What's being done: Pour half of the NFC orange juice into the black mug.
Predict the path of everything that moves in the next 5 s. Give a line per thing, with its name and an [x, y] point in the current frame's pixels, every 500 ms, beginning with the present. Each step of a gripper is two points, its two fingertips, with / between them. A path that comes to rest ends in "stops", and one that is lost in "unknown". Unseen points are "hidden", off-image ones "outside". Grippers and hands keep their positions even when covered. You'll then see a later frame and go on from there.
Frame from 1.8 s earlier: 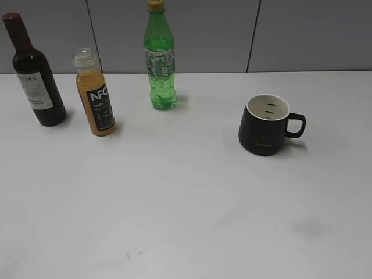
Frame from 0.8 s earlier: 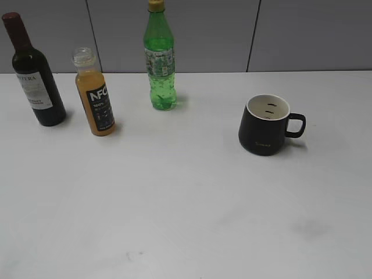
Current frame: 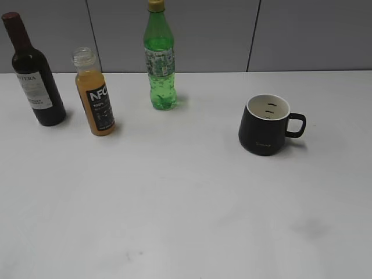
black mug: [268, 125] [268, 125] [268, 125] [268, 125] [268, 125] [268, 125] [268, 124] [267, 123] [268, 124] [262, 120] [183, 127]
robot's right gripper: outside [371, 84]/outside [334, 137]/outside [317, 137]/[353, 136] [306, 130]/[339, 128] [301, 125]/[333, 124] [297, 120]/[328, 119] [294, 115]/[320, 114] [296, 113]/[301, 113] [292, 104]/[296, 104] [214, 93]/[218, 92]

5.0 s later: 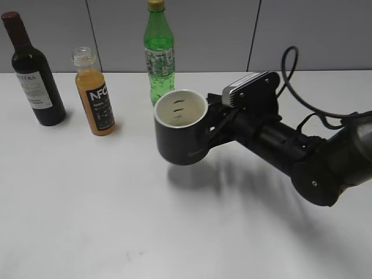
black mug: [183, 127] [174, 141] [166, 156] [157, 171] stops
robot's right gripper: [214, 93]/[218, 92] [185, 127]/[188, 125] [186, 140]/[189, 138] [179, 140]/[196, 131] [186, 153]/[207, 142] [201, 160]/[228, 145] [227, 182]/[255, 164] [221, 162]/[249, 144] [265, 197]/[294, 174] [310, 179]/[345, 156] outside

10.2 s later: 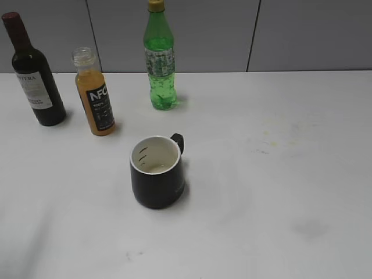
NFC orange juice bottle: [94, 95] [94, 95] [94, 95] [94, 95] [94, 95] [94, 95] [95, 93] [96, 95] [94, 90] [98, 80] [113, 95]
robot's left gripper: outside outside/[31, 81] [39, 105]/[72, 114] [68, 105]/[100, 116] [80, 99]/[110, 108] [91, 97]/[119, 105] [98, 97]/[120, 103] [103, 97]/[122, 103] [100, 95]/[120, 103] [109, 88]/[127, 102] [120, 94]/[135, 114]

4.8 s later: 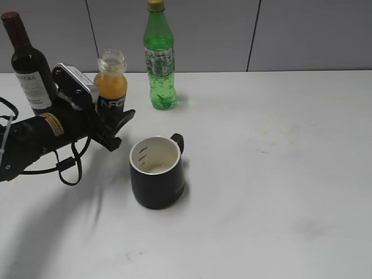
NFC orange juice bottle: [110, 92] [119, 99] [123, 100] [125, 103] [123, 103] [124, 106] stops
robot's left gripper: [116, 93]/[132, 111] [122, 93]/[134, 115] [124, 81]/[134, 106] [125, 78]/[132, 102] [122, 75]/[128, 99] [123, 74]/[127, 97] [123, 73]/[126, 96] stops

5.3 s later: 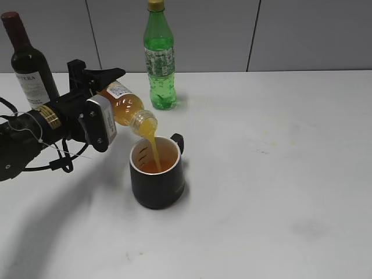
NFC orange juice bottle: [124, 107] [124, 107] [124, 106] [124, 105] [123, 105] [123, 104] [123, 104] [121, 97] [106, 76] [95, 71] [89, 68]
robot's left gripper: [123, 71]/[126, 94] [122, 70]/[124, 92] [122, 69]/[123, 91] [121, 68]/[123, 90] [121, 68]/[123, 89] [121, 67]/[123, 89] [121, 67]/[123, 89] [119, 66]/[125, 90] [113, 68]/[131, 88] [107, 70]/[127, 81] [102, 84]/[122, 91]

